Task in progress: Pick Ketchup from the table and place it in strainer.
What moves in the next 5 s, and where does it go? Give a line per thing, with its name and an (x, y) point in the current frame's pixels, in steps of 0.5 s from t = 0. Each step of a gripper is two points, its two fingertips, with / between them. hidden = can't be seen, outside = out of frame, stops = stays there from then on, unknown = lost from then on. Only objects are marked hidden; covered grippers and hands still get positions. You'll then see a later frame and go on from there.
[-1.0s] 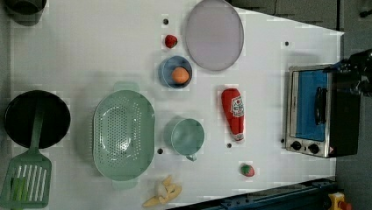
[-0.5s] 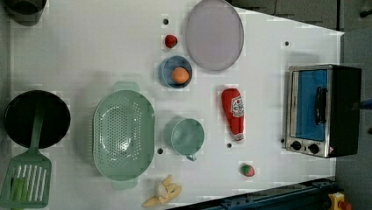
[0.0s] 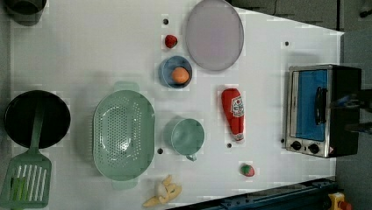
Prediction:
red ketchup bottle: (234, 113) (234, 113) (233, 113) (233, 113) (233, 114) (253, 113) (273, 111) (267, 113) (211, 121) (147, 133) (124, 134)
robot gripper: (328, 106)/(345, 128) (274, 117)/(295, 125) (258, 117)/(277, 123) (242, 116)/(258, 120) (226, 115)/(239, 117) (244, 113)/(259, 116) (262, 110)/(278, 115) (253, 111)/(270, 117) (196, 121)/(212, 126) (135, 133)/(150, 136) (117, 133)/(135, 134)

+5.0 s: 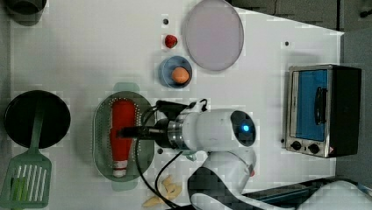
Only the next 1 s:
robot gripper: (116, 133)/(134, 134) (174, 123)/(194, 130) (254, 109)/(279, 126)

